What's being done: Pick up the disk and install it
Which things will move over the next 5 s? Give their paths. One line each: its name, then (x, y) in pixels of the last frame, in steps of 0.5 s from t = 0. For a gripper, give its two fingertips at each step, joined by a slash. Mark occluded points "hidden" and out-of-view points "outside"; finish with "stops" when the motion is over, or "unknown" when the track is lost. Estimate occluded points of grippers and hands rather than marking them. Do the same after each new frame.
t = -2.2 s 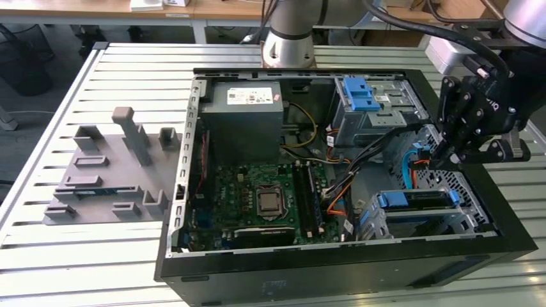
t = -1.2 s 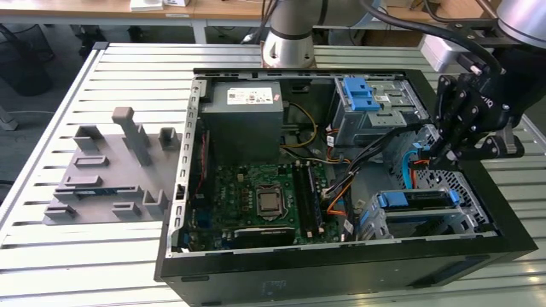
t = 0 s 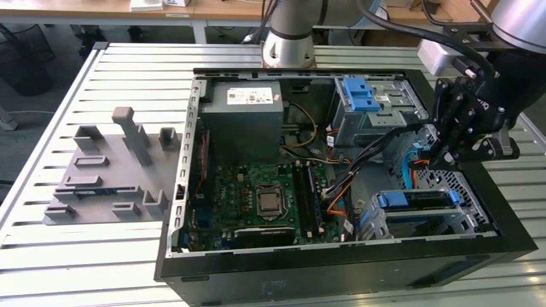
gripper: (435, 157)/(440, 165) (435, 159)/(439, 167) (435, 161)/(440, 169) (437, 164)/(442, 172) (438, 165)/(443, 173) (438, 165)/(443, 174) (437, 164)/(444, 176) (438, 163)/(445, 175) (437, 161)/(445, 173) stops

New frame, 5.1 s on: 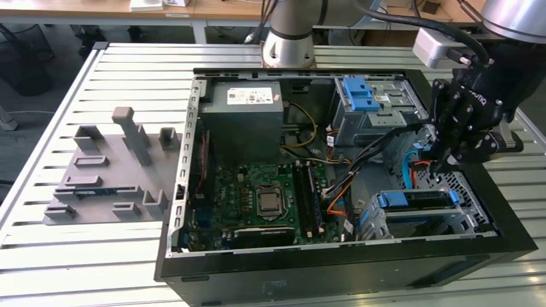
gripper: (436, 159)/(443, 171) (435, 160)/(443, 172) (435, 161)/(442, 172) (437, 165)/(439, 169) (435, 163)/(437, 167) (435, 168)/(437, 171) (436, 172)/(438, 176) (435, 174)/(438, 178) (434, 179)/(436, 183) (434, 183)/(437, 187) (434, 184)/(436, 188)

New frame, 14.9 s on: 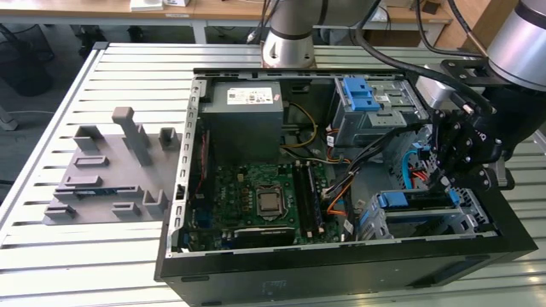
gripper: (435, 184)/(438, 190) (436, 187)/(437, 187) (436, 187)/(437, 187) (436, 187)/(437, 187) (435, 187)/(435, 187) (431, 187)/(431, 188) (432, 186)/(433, 186) (437, 181)/(437, 182) (440, 177)/(440, 178) (432, 178)/(432, 178) (431, 175)/(432, 175)

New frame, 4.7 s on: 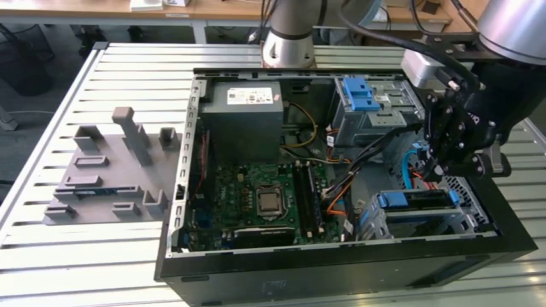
gripper: (430, 177)/(430, 178) (434, 172)/(434, 172) (435, 169)/(435, 169) (430, 168)/(431, 169) (429, 167)/(429, 167) (429, 161)/(429, 161) (427, 156)/(427, 156) (424, 152)/(425, 152) (423, 149)/(423, 149) stops

